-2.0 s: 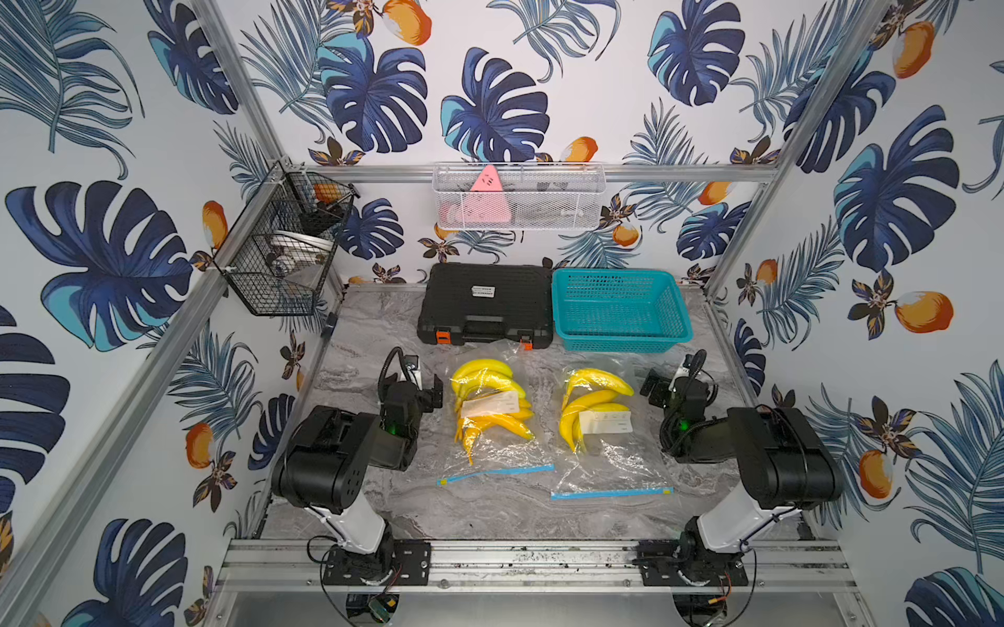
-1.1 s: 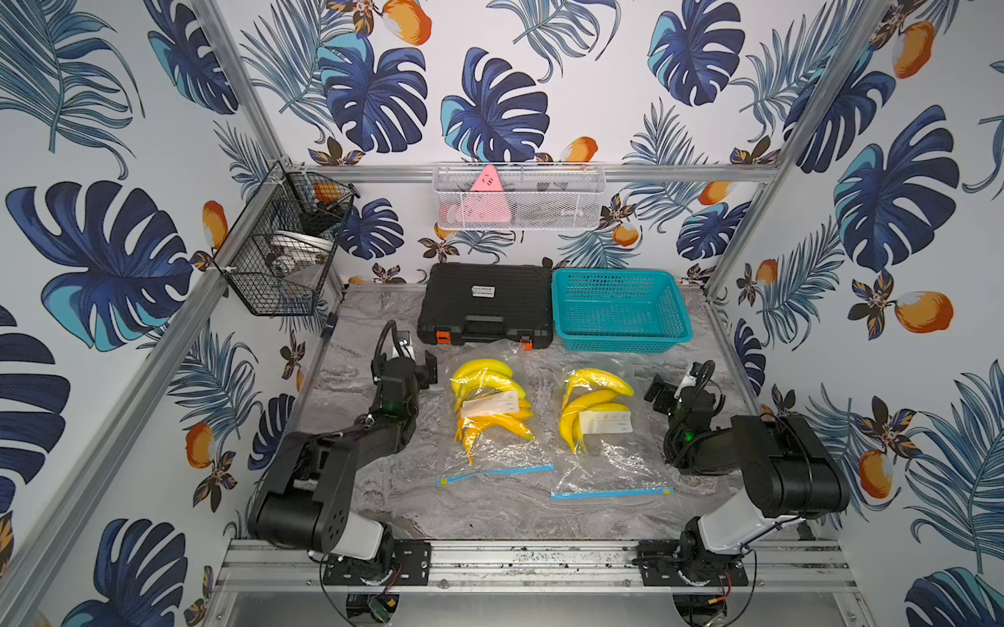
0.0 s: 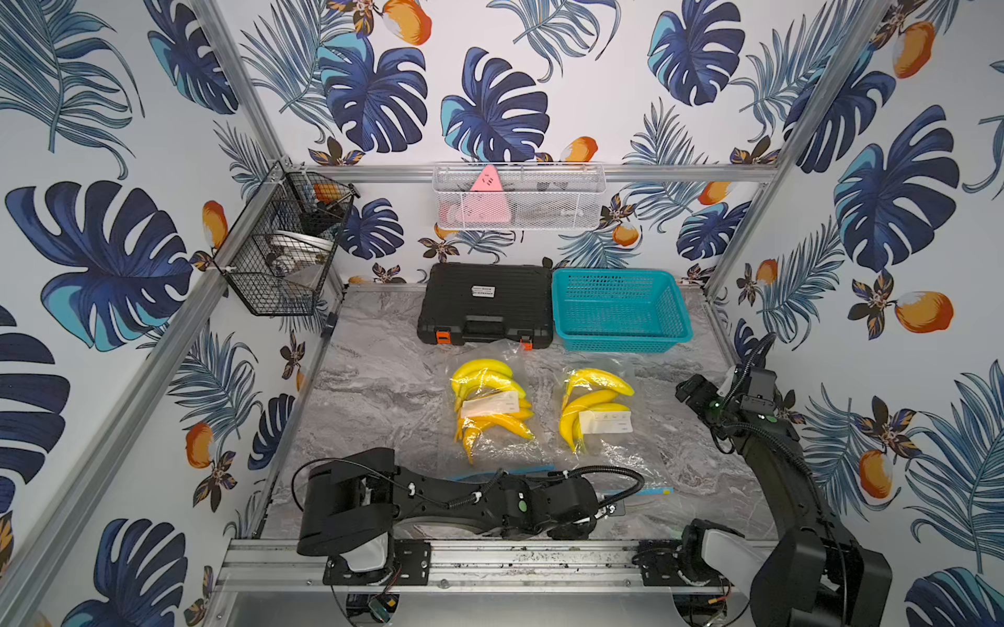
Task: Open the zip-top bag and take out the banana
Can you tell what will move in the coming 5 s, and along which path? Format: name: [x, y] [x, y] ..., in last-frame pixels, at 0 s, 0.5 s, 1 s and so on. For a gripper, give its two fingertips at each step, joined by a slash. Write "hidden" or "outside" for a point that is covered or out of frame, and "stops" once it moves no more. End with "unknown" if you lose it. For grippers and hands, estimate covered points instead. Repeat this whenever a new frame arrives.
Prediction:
clear zip-top bag with blue zipper: [606, 429] [606, 429] [606, 429] [604, 425] [600, 414] [594, 399] [591, 389] [588, 384] [585, 382] stops
yellow banana: [595, 419] [595, 419] [595, 419] [593, 416] [589, 408] [585, 399] [585, 393] [583, 389] stops
yellow banana: [579, 412] [579, 412] [579, 412] [578, 410] [574, 402] [575, 391] [575, 385] stops
yellow banana: [601, 381] [601, 381] [601, 381] [600, 380] [596, 376] [597, 372] [597, 366] stops
robot's left gripper: [580, 482]/[585, 520] [605, 489]/[608, 516] [604, 478]/[606, 498] [596, 484]/[596, 485] [575, 435]/[576, 437] [562, 410]/[563, 412] [559, 382]/[560, 384] [556, 371]/[557, 372] [555, 373]/[556, 374] stops
robot's right gripper: [678, 386]/[705, 411] [668, 394]/[691, 417] [665, 398]/[688, 422] [663, 399]/[686, 423] [653, 406]/[666, 422] [641, 404]/[645, 414] [647, 410]/[658, 416] [594, 424]/[613, 419] [599, 407]/[621, 398] [592, 403]/[602, 397] [592, 395]/[596, 391]

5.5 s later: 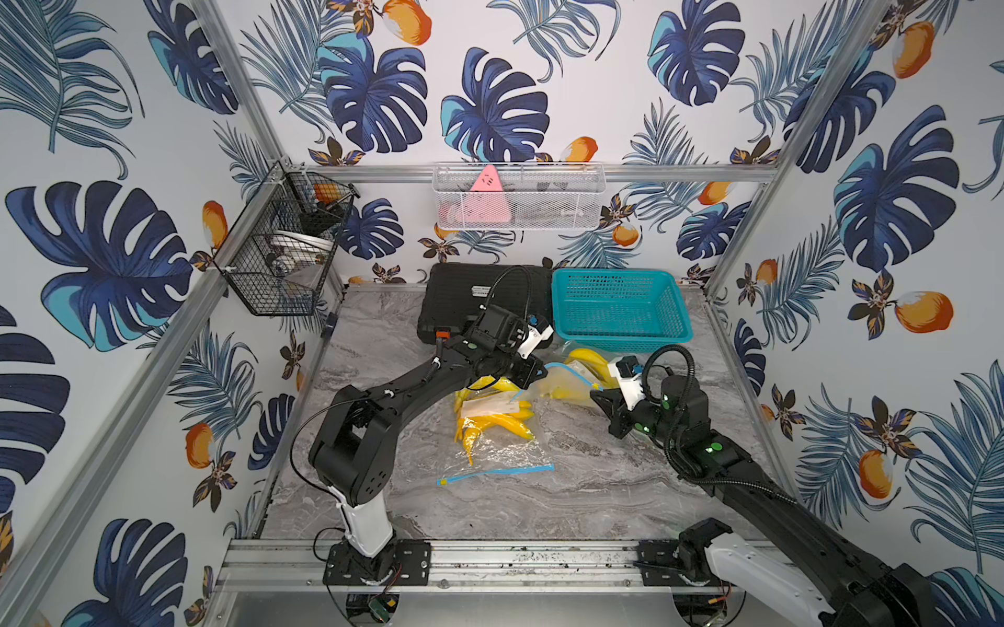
clear zip-top bag with blue zipper: [576, 378] [576, 380] [581, 383] [582, 385] [582, 386] [582, 386] [582, 386] [582, 386] [582, 386] [587, 387] [594, 387]
yellow banana: [576, 389] [576, 391] [581, 394] [583, 396] [584, 397] [584, 397] [584, 397] [584, 397] [584, 397] [588, 400] [596, 403]
robot's left gripper: [545, 372]/[546, 373] [541, 359]/[556, 385] [579, 380]/[583, 407] [585, 379]/[588, 399] [585, 381]/[587, 397] [585, 386]/[586, 394] [585, 385]/[587, 394] [586, 386]/[588, 396] [588, 389]/[588, 393] [583, 389]/[584, 392] [554, 395]/[556, 399]
robot's right gripper: [591, 394]/[591, 393] [583, 397]/[583, 396] [581, 396]/[581, 396] [579, 400]/[579, 400] [582, 399]/[582, 399] [582, 399]/[582, 399] [582, 399]/[583, 399] [583, 399]/[583, 398] [584, 398]/[584, 398] [595, 391]/[595, 390] [626, 374]/[626, 373]

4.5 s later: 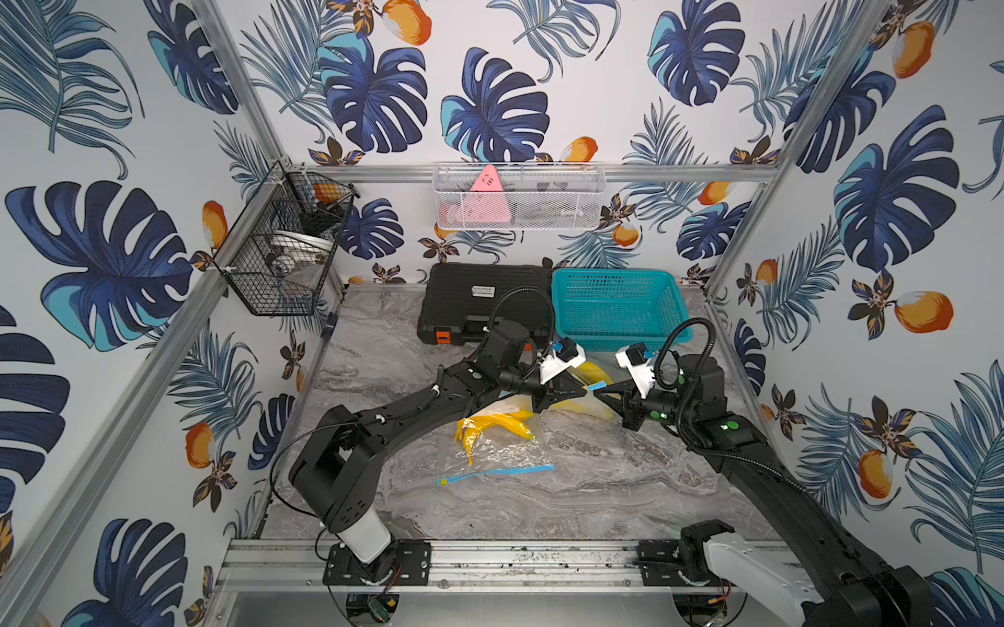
robot's left gripper: [583, 389]/[584, 392] [554, 395]/[556, 399] [531, 409]/[533, 412] [524, 407]/[528, 415] [544, 384]/[555, 402] [549, 391]/[557, 405] [549, 393]/[557, 405] [550, 386]/[558, 398] [552, 388]/[559, 399] [546, 402]/[553, 413] [545, 417]/[547, 419]
robot's right gripper: [595, 391]/[595, 390] [626, 374]/[626, 373] [632, 370]/[632, 370] [630, 372]/[630, 372] [623, 374]/[623, 374] [622, 375]/[623, 375] [622, 375]/[622, 375] [621, 375]/[621, 375] [621, 376]/[621, 376] [622, 375]/[623, 374] [624, 376]/[636, 373]

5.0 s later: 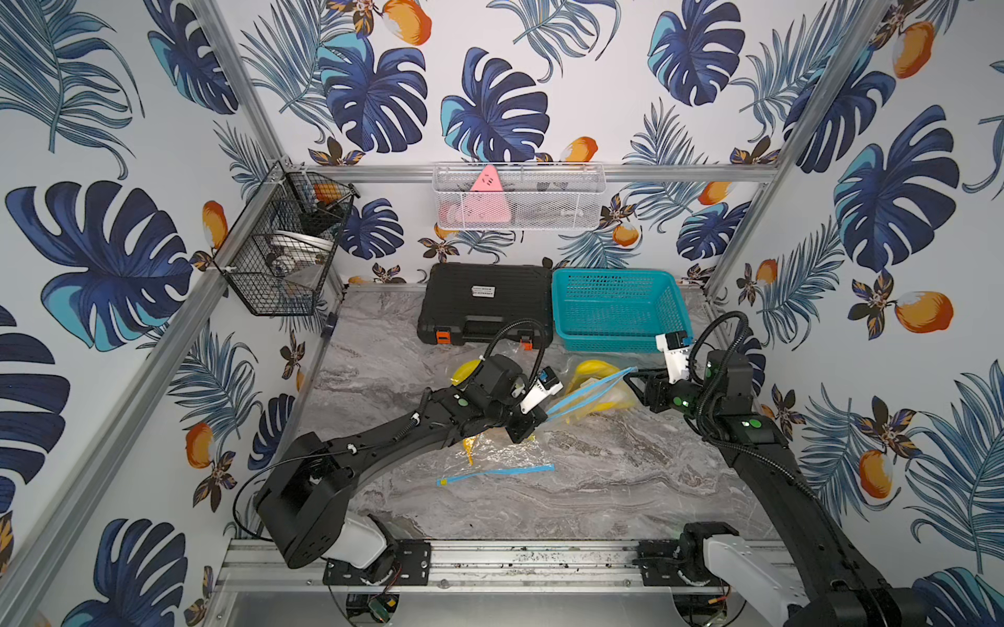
robot's left gripper: [545, 417]/[547, 419] [560, 430]/[561, 431] [573, 423]/[574, 424] [573, 420]/[575, 421] [569, 427]/[570, 428] [575, 434]/[576, 435] [574, 437]/[575, 438] [570, 437]/[571, 438] [563, 434]/[564, 436] [559, 410]/[560, 411] [558, 403]/[559, 404]
robot's right gripper: [624, 376]/[636, 373] [635, 403]/[653, 403] [612, 422]/[626, 420] [588, 420]/[603, 415] [585, 419]/[601, 416] [580, 423]/[598, 421] [580, 423]/[596, 422] [587, 422]/[588, 422] [583, 423]/[584, 423] [583, 442]/[584, 442] [583, 432]/[584, 431]

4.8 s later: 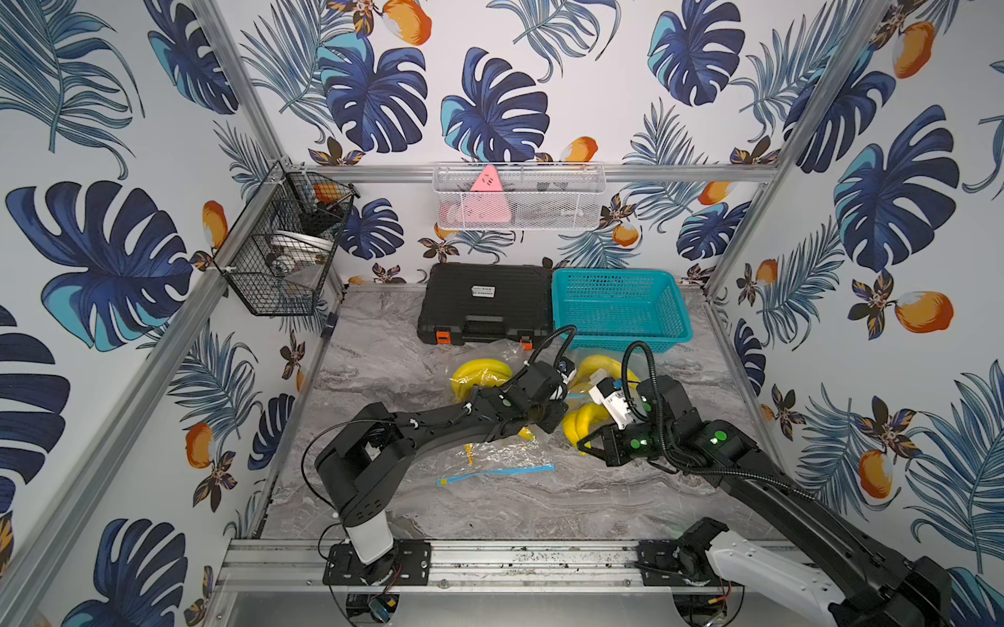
yellow banana: [588, 422] [612, 359] [632, 284] [630, 307] [629, 321] stops
robot's left gripper: [557, 402]/[558, 403] [553, 406]/[554, 407] [564, 411]/[565, 412] [570, 417]/[571, 417] [561, 414]/[562, 414] [562, 410]/[564, 410] [560, 420]/[562, 421] [566, 422]/[567, 423] [566, 426]/[567, 427] [560, 425]/[561, 426] [555, 429]/[556, 429]
robot's right gripper: [578, 445]/[579, 445] [598, 383]/[599, 382] [620, 296]/[621, 296] [621, 308]/[640, 313] [597, 396]/[613, 394] [591, 430]/[606, 429] [592, 412]/[609, 414] [574, 410]/[593, 413] [561, 405]/[575, 407] [567, 405]/[571, 405] [577, 418]/[580, 418]

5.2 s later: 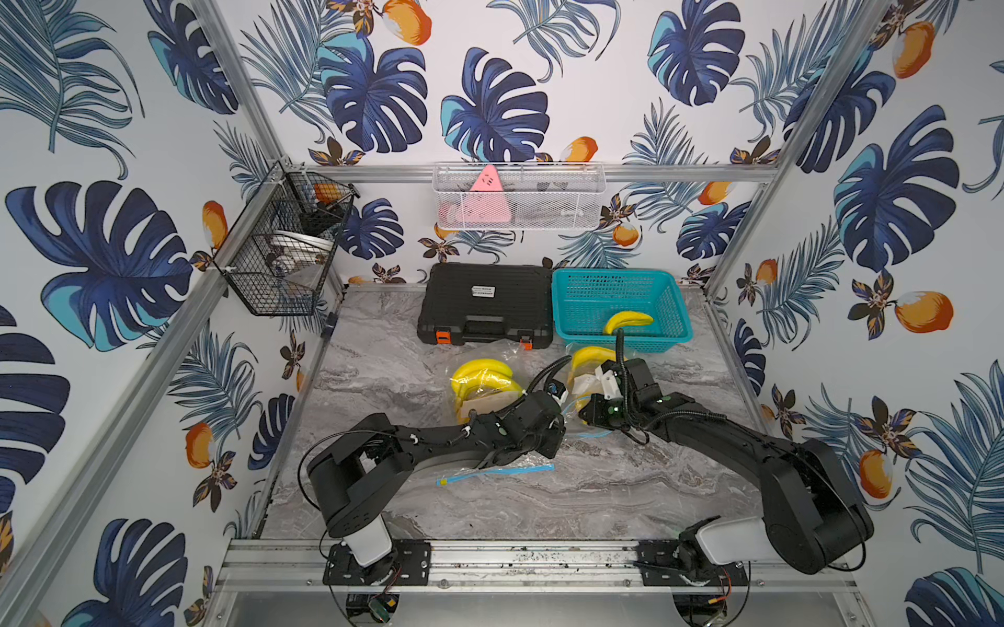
yellow banana: [593, 395] [590, 415] [599, 385] [611, 343] [620, 307] [614, 310] [608, 314] stops
robot's left gripper: [556, 429]/[558, 429] [557, 410]/[558, 410] [559, 409]/[560, 410] [558, 408]/[559, 408] [563, 414]/[564, 415] [565, 407]/[566, 407] [560, 407]/[562, 408] [559, 418]/[561, 418] [561, 416]/[562, 417] [563, 412]/[564, 413] [568, 418]/[569, 419]
robot's right gripper: [579, 414]/[582, 415] [581, 436]/[584, 437] [596, 414]/[598, 414] [624, 319]/[626, 320] [610, 315]/[625, 321] [609, 400]/[625, 402] [588, 415]/[604, 417] [576, 401]/[594, 403] [568, 396]/[583, 396] [575, 409]/[587, 408] [563, 401]/[586, 400]

